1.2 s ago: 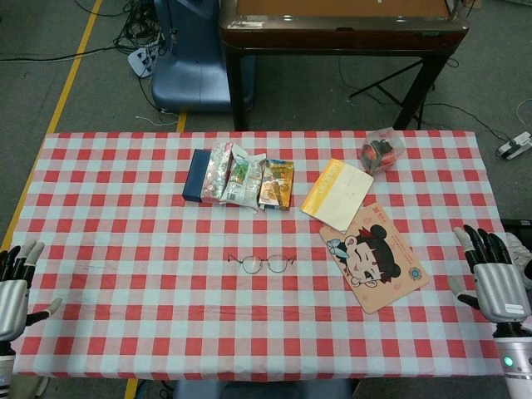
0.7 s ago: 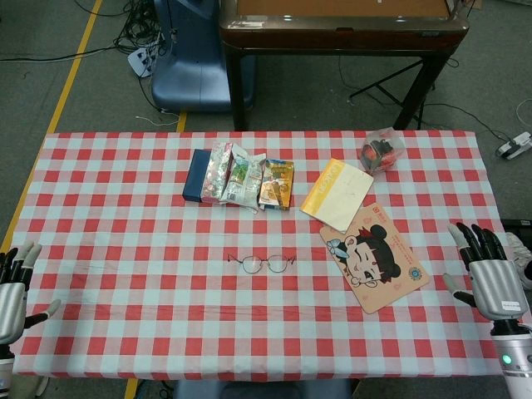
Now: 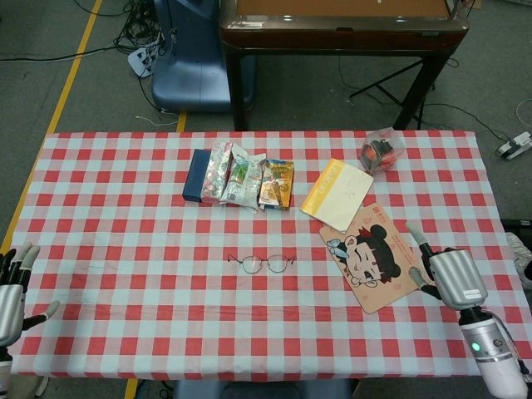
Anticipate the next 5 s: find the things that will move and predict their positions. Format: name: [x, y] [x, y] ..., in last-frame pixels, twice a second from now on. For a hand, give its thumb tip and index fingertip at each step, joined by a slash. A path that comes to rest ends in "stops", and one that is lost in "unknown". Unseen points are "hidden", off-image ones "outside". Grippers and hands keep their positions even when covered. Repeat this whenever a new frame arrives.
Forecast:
thin-framed eyeglasses: [263, 263] [263, 263] [263, 263] [265, 264] [271, 265] stops
left robot hand: [57, 303]/[37, 247] [53, 303]/[34, 247] [50, 305]/[30, 249] [46, 307]/[24, 252] [45, 309]/[22, 254] [46, 310]/[23, 254] [45, 311]/[23, 255] [47, 310]/[26, 254] [52, 308]/[34, 253] [52, 309]/[33, 254] [48, 312]/[29, 256]
right robot hand: [412, 269]/[410, 224] [363, 276]/[344, 241] [321, 279]/[300, 249] [299, 281]/[276, 251] [284, 285]/[260, 258] [275, 288]/[253, 265] [274, 288]/[253, 266] [287, 272]/[266, 246] [294, 285]/[268, 257] [292, 290]/[266, 262] [288, 288]/[264, 261]

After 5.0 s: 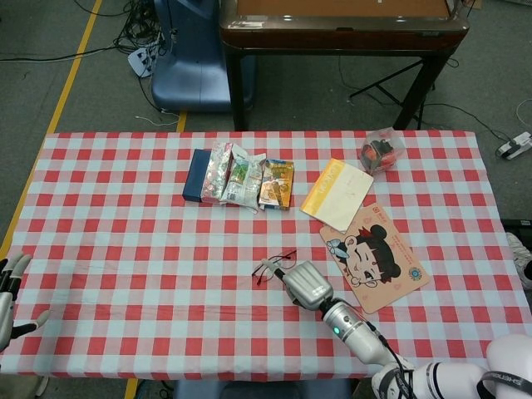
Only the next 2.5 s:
left robot hand: [48, 312]/[29, 256] [51, 312]/[32, 257] [52, 311]/[33, 256] [54, 310]/[35, 255] [58, 307]/[40, 252] [62, 306]/[44, 250]
right robot hand: [288, 288]/[263, 261] [291, 285]/[270, 259] [293, 281]/[274, 255] [324, 268]/[308, 238] [397, 262]/[390, 223] [441, 273]/[439, 231]

